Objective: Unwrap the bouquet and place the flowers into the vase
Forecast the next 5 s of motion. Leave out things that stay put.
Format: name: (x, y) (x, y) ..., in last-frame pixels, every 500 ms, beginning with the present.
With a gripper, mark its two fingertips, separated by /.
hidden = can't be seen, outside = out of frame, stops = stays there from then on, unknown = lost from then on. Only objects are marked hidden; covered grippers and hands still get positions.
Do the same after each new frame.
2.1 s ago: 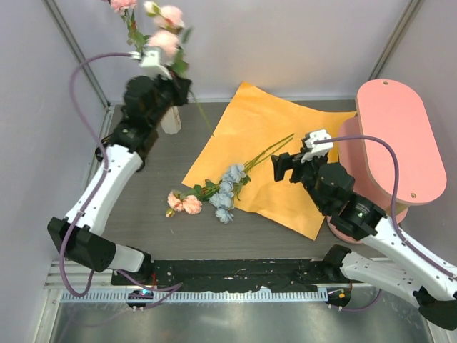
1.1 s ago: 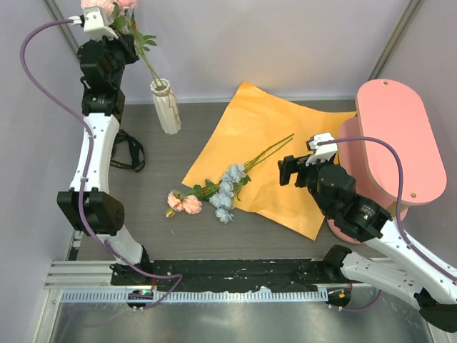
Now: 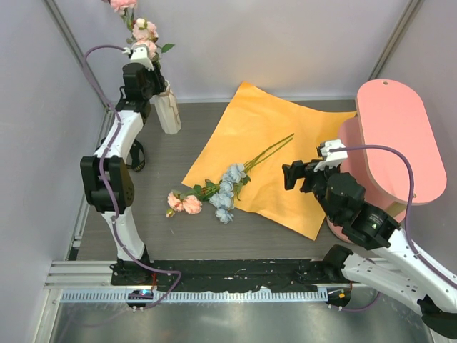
pale pink rose stem: (151, 54) (148, 61) (146, 64) stops
blue flower stem: (236, 182) (236, 182) (236, 182) (236, 182) (236, 182) (236, 182) (236, 181) (232, 178) (228, 159) (233, 100) (260, 79)
robot's left gripper: (155, 79)/(164, 78) (146, 98)/(170, 91) (209, 149)/(228, 147) (204, 143)/(223, 143) (195, 140)/(212, 138) (194, 137)/(209, 134) (195, 138)/(210, 134) (196, 139)/(210, 135) (195, 139)/(210, 135) (188, 137)/(205, 134) (198, 133)/(211, 133)
robot's right gripper: (283, 165)/(310, 160) (272, 173)/(298, 166) (260, 181)/(278, 165) (273, 163)/(277, 146) (272, 160)/(270, 147) (268, 150)/(265, 138) (267, 155)/(263, 143) (259, 149)/(258, 148) (258, 133)/(258, 132) (258, 112)/(259, 111) (253, 109)/(254, 109)

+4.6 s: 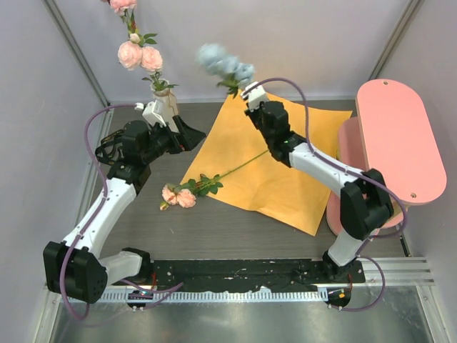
blue flower stem: (236, 79) (270, 80) (262, 90) (243, 102) (236, 108) (230, 107) (221, 103) (184, 75) (173, 39) (172, 23) (178, 20)
robot's left gripper: (187, 136)/(204, 133) (208, 134)/(217, 135) (230, 146)/(231, 147) (234, 149)/(234, 150) (235, 151)/(235, 152) (236, 152)/(236, 152) (233, 149)/(233, 150) (193, 120)/(194, 121) (162, 57)/(164, 57) (179, 33)/(180, 33) (174, 28)/(175, 28)
robot's right gripper: (258, 107)/(259, 106) (246, 120)/(247, 120) (242, 152)/(243, 152) (232, 172)/(232, 172) (230, 176)/(230, 175) (228, 176)/(228, 176) (229, 175)/(234, 171) (265, 159)/(281, 154) stops

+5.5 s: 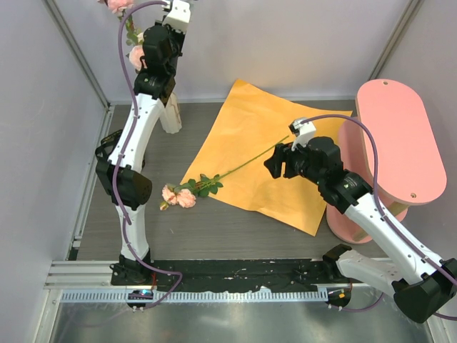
pale pink rose stem: (151, 66) (149, 66) (146, 65) (143, 64) (140, 65) stops
blue flower stem: (180, 20) (179, 21) (178, 26) (177, 33) (178, 44) (179, 51) stops
peach rose stem: (202, 185) (202, 185) (202, 185) (202, 185) (202, 185) (202, 185) (202, 185) (202, 185) (200, 184) (195, 182) (191, 170)
orange wrapping paper: (269, 154) (269, 154) (269, 154) (269, 154) (269, 154) (269, 154) (269, 154) (269, 154) (267, 154) (263, 155) (259, 157)
robot's left gripper: (170, 29)/(171, 29) (169, 32)/(170, 32) (170, 43)/(171, 43) (168, 59)/(170, 59) (155, 69)/(181, 69) (158, 86)/(185, 81) (180, 130)/(199, 123) (174, 140)/(194, 135) (173, 140)/(192, 135) (172, 139)/(190, 133) (170, 139)/(187, 132)
robot's right gripper: (265, 163)/(281, 157) (264, 164)/(279, 159) (264, 165)/(279, 159) (264, 166)/(279, 161) (262, 168)/(277, 163) (265, 168)/(281, 163) (251, 174)/(255, 157) (239, 170)/(236, 159) (236, 167)/(234, 161) (230, 161)/(230, 161) (229, 162)/(229, 162)

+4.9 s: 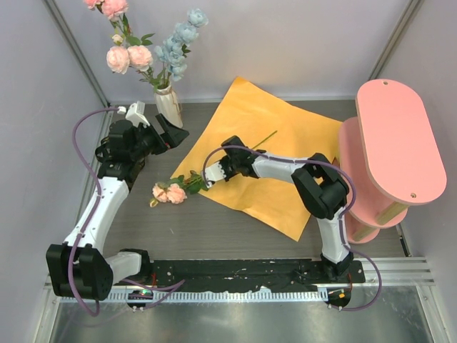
peach rose stem: (191, 181) (191, 133) (206, 84) (222, 70) (224, 70) (225, 70) (189, 50) (130, 19) (128, 25) (133, 25) (135, 25)
robot's left gripper: (170, 139)/(187, 132) (175, 138)/(188, 132) (189, 151)/(194, 151) (220, 134)/(225, 138) (230, 123)/(232, 126) (236, 131)/(236, 132) (213, 102)/(213, 102) (133, 33)/(135, 33) (124, 9)/(125, 9) (129, 8)/(130, 8) (127, 5)/(128, 5)
robot's right gripper: (228, 163)/(228, 163) (230, 152)/(230, 152) (228, 133)/(228, 133) (231, 141)/(231, 141) (232, 147)/(232, 147) (232, 150)/(232, 150) (233, 143)/(246, 128) (254, 126)/(277, 117) (259, 127)/(283, 117) stops

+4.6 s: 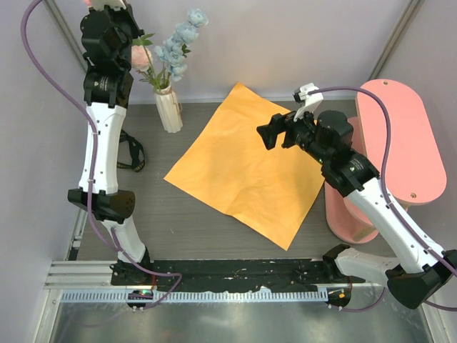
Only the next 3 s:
peach rose stem: (134, 25) (136, 25) (138, 25) (145, 23) (146, 30) (145, 31) (143, 33)
robot's left gripper: (128, 5)/(129, 5) (126, 3)/(128, 3) (128, 4)/(129, 3) (146, 33)/(147, 33) (157, 58)/(158, 58) (158, 62)/(161, 62) (146, 72)/(167, 68)
robot's right gripper: (258, 128)/(282, 118) (258, 129)/(281, 119) (257, 129)/(280, 119) (257, 129)/(281, 119) (257, 134)/(280, 125) (259, 135)/(282, 126) (264, 135)/(288, 128)

